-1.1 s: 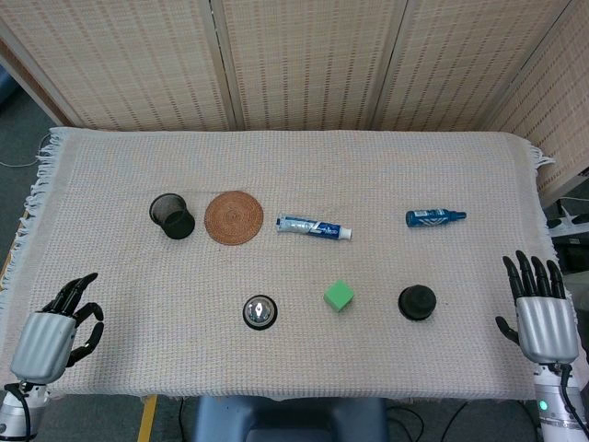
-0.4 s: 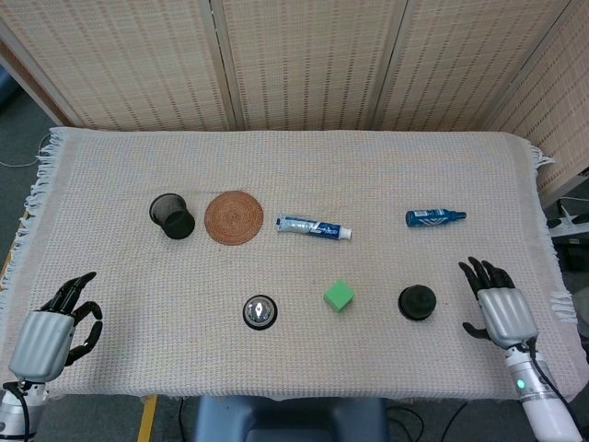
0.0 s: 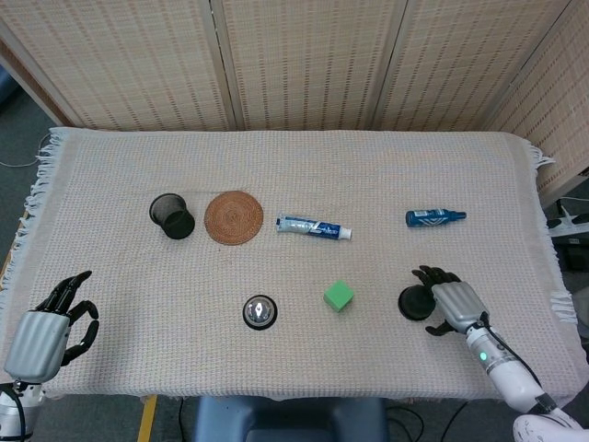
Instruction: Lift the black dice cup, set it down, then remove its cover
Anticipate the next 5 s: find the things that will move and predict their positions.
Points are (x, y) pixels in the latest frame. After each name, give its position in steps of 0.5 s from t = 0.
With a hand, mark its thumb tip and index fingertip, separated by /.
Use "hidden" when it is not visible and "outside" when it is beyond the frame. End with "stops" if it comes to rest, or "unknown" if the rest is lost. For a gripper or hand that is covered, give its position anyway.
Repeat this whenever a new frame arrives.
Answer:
black dice cup cover: (418, 302) (418, 302) (420, 300) (430, 295) (434, 282) (434, 273) (435, 270) (434, 277) (428, 291) (423, 290) (423, 293)
black dice cup base with dice: (415, 304) (415, 304) (417, 301) (427, 296) (431, 283) (430, 273) (431, 271) (431, 278) (425, 292) (419, 291) (419, 294)
right robot hand: (427, 329)/(412, 272) (413, 323)/(401, 270) (411, 319)/(403, 274) (420, 312)/(417, 277) (423, 301)/(420, 264) (421, 293)/(418, 255) (421, 290)/(419, 252) (421, 296)/(419, 259) (417, 309)/(415, 274) (412, 306)/(409, 274) (415, 311)/(408, 276)

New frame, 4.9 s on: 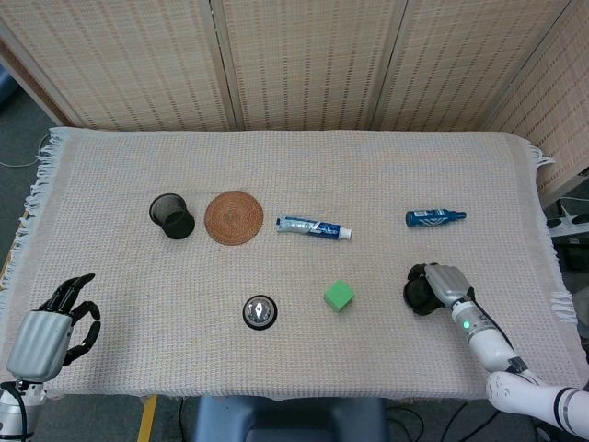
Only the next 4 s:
black dice cup cover: (423, 293) (421, 295) (421, 295) (422, 294) (425, 293) (442, 293) (470, 309) (475, 317) (475, 317)
right robot hand: (414, 310)/(409, 277) (417, 314)/(408, 271) (421, 314)/(411, 258) (423, 313)/(414, 272) (428, 310)/(421, 275) (444, 310)/(441, 275) (471, 326)/(467, 285) (484, 333)/(480, 273) (505, 312)/(518, 250)

